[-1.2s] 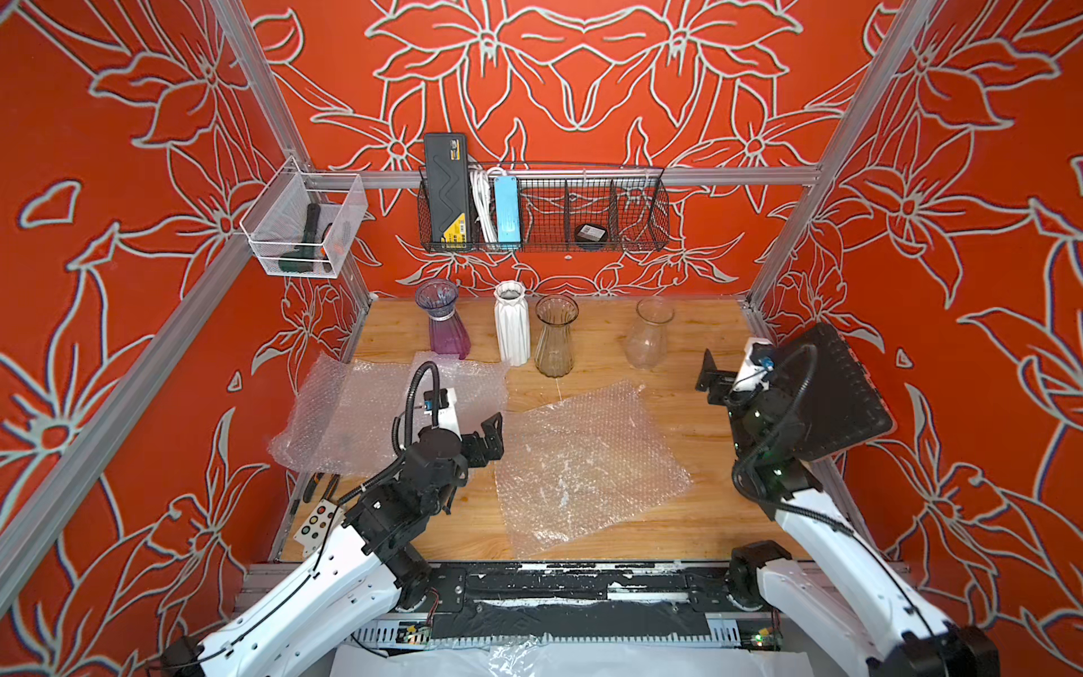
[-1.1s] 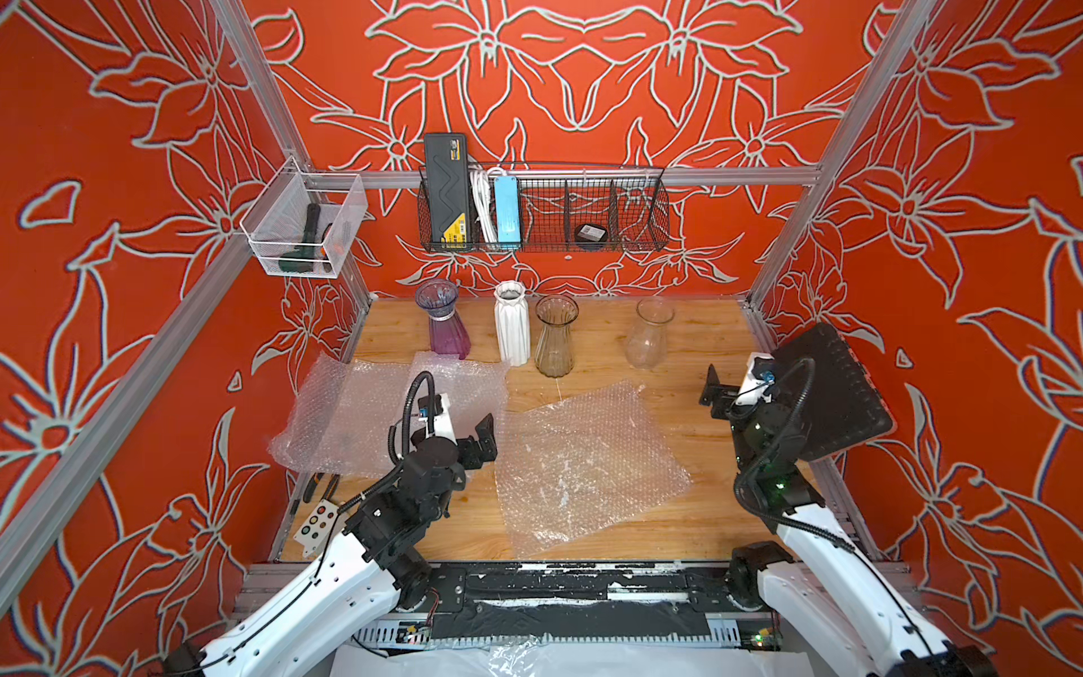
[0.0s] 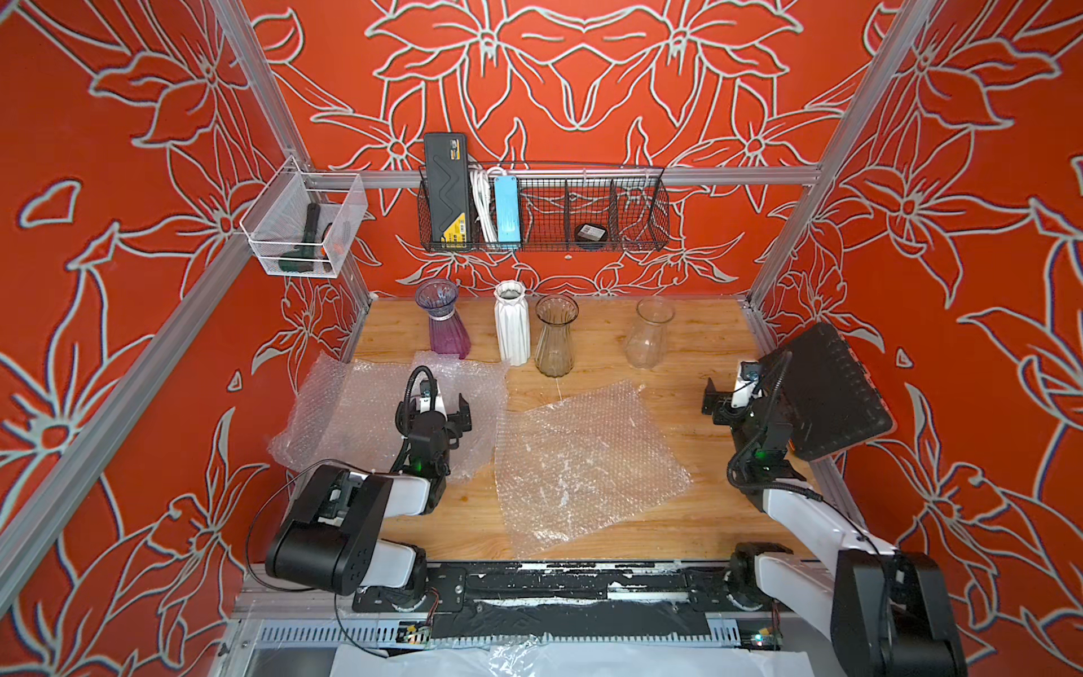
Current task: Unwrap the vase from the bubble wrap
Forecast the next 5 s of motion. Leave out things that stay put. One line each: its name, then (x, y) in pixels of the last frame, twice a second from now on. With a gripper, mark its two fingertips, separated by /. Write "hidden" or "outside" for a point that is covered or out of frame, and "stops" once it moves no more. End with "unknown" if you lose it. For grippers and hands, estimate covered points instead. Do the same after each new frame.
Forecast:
left gripper: (401, 401)/(462, 394) (401, 396)/(463, 390) (401, 394)/(464, 388) (402, 394)/(464, 387) (403, 393)/(464, 386) (422, 375)/(465, 370) (422, 380)/(467, 377) (406, 393)/(464, 389) stops
right gripper: (704, 396)/(711, 377) (700, 412)/(706, 394) (695, 413)/(700, 396) stops

